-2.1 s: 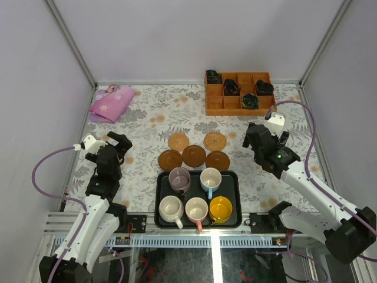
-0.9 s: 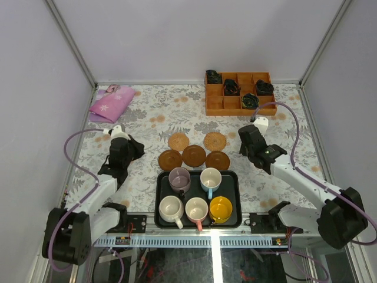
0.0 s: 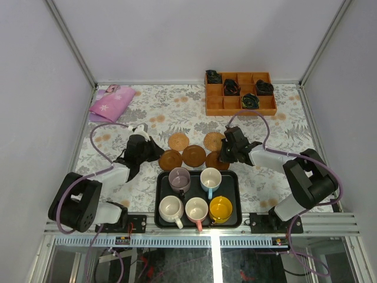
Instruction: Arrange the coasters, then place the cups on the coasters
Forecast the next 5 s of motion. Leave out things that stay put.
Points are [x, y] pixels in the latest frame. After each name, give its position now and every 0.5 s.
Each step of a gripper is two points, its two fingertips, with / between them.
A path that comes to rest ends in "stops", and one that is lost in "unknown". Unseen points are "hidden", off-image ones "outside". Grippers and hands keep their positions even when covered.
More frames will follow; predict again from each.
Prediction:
dark wooden coaster: [170, 160] [170, 160] [169, 160] [168, 159] [164, 157] [161, 155] [156, 152] [148, 144] [147, 141] stops
dark wooden coaster: [194, 156] [194, 156] [194, 156] [194, 156] [194, 156] [194, 156] [194, 156] [194, 156] [194, 154] [196, 145] [196, 137]
dark wooden coaster: [217, 162] [223, 160] [235, 158] [246, 156] stops
robot's left gripper: [163, 150]/[164, 150] [166, 153]/[166, 153] [152, 150]/[152, 150] [148, 145]/[148, 144] [164, 149]/[164, 149] [169, 155]/[169, 154] [151, 150]/[152, 150] [144, 141]/[144, 141] [144, 138]/[144, 138] stops
robot's right gripper: [218, 159]/[218, 159] [227, 158]/[227, 158] [245, 155]/[245, 155] [248, 148]/[248, 148] [242, 141]/[242, 141] [227, 146]/[227, 146] [210, 149]/[210, 149] [198, 148]/[198, 148] [193, 154]/[193, 154] [196, 143]/[196, 143] [196, 132]/[196, 132]

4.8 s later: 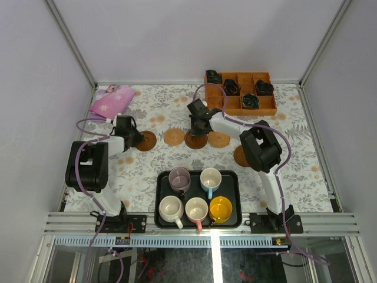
robot's left gripper: [141, 138]/[141, 137] [142, 136]/[142, 136] [144, 134]/[144, 134] [148, 132]/[148, 132] [149, 132]/[150, 132] [146, 136]/[146, 136] [142, 139]/[142, 139] [140, 133]/[141, 133] [138, 129]/[139, 128] [137, 132]/[138, 132] [137, 133]/[138, 132]
robot's right gripper: [196, 136]/[196, 136] [195, 131]/[195, 131] [192, 134]/[192, 134] [191, 137]/[191, 137] [192, 138]/[192, 138] [197, 138]/[197, 138] [199, 138]/[199, 138] [206, 138]/[206, 138] [210, 138]/[210, 138] [202, 140]/[202, 140] [197, 136]/[197, 136]

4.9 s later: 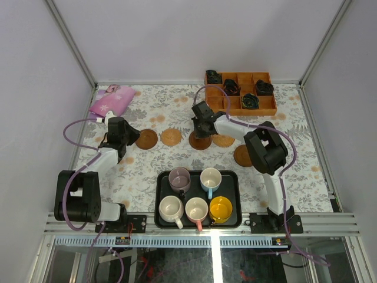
dark wooden coaster: [246, 156] [246, 156] [246, 156] [246, 156] [246, 156] [246, 156] [244, 151] [248, 144] [251, 140] [248, 137] [245, 136]
robot's right gripper: [198, 137]/[198, 137] [196, 135]/[196, 135] [196, 132]/[196, 132] [212, 134]/[212, 134] [245, 146]/[245, 146] [248, 150]/[248, 150] [245, 148]/[245, 148] [249, 141]/[249, 141] [252, 137]/[252, 137] [246, 134]/[246, 134] [243, 133]/[243, 133]

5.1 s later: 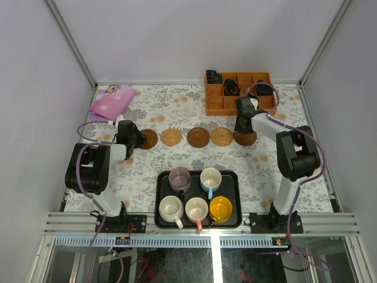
robot's left gripper: [144, 136]/[145, 136] [149, 132]/[149, 132] [147, 128]/[148, 128] [149, 129]/[150, 129] [150, 130]/[151, 129] [151, 131]/[152, 131] [153, 133]/[154, 132] [162, 133]/[163, 132] [166, 135]/[167, 135] [165, 137]/[166, 136] [158, 135]/[159, 135]
robot's right gripper: [240, 132]/[240, 132] [224, 130]/[225, 130] [209, 133]/[209, 133] [198, 136]/[198, 136] [194, 137]/[194, 137] [191, 137]/[191, 137] [199, 124]/[199, 124] [222, 134]/[222, 134] [222, 135]/[222, 135] [221, 137]/[221, 137] [219, 138]/[219, 138]

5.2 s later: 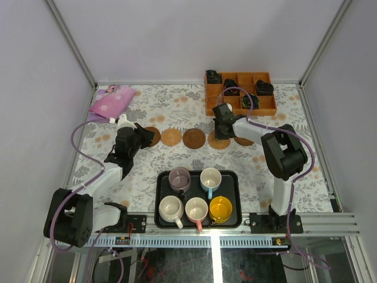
robot's left gripper: [152, 132]/[153, 132] [146, 133]/[147, 133] [144, 133]/[146, 132] [144, 134]/[145, 133] [143, 135]/[144, 134] [142, 135]/[144, 134] [142, 142]/[143, 141] stops
robot's right gripper: [219, 138]/[219, 138] [219, 138]/[219, 138] [222, 139]/[222, 139] [224, 134]/[224, 134] [227, 129]/[229, 129] [229, 129]/[231, 129] [226, 133]/[226, 133] [223, 137]/[223, 137] [221, 137]/[221, 137] [223, 137]/[223, 137] [225, 127]/[225, 127]

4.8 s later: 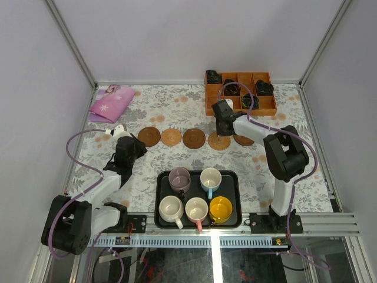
robot's left gripper: [142, 143]/[143, 143] [144, 144]/[145, 143] [145, 144]/[146, 144] [146, 144]/[147, 144] [146, 145]/[148, 144] [147, 143]/[148, 142] [147, 142]/[148, 142] [146, 141]/[147, 140] [137, 130]/[139, 129] [123, 133]/[135, 126] [130, 131]/[143, 122]
robot's right gripper: [223, 134]/[223, 134] [236, 128]/[236, 128] [249, 132]/[249, 132] [246, 133]/[246, 133] [245, 135]/[245, 135] [245, 139]/[245, 139] [245, 141]/[245, 141] [246, 131]/[248, 132] [251, 115]/[269, 120] [259, 119]/[279, 127] [257, 124]/[277, 132]

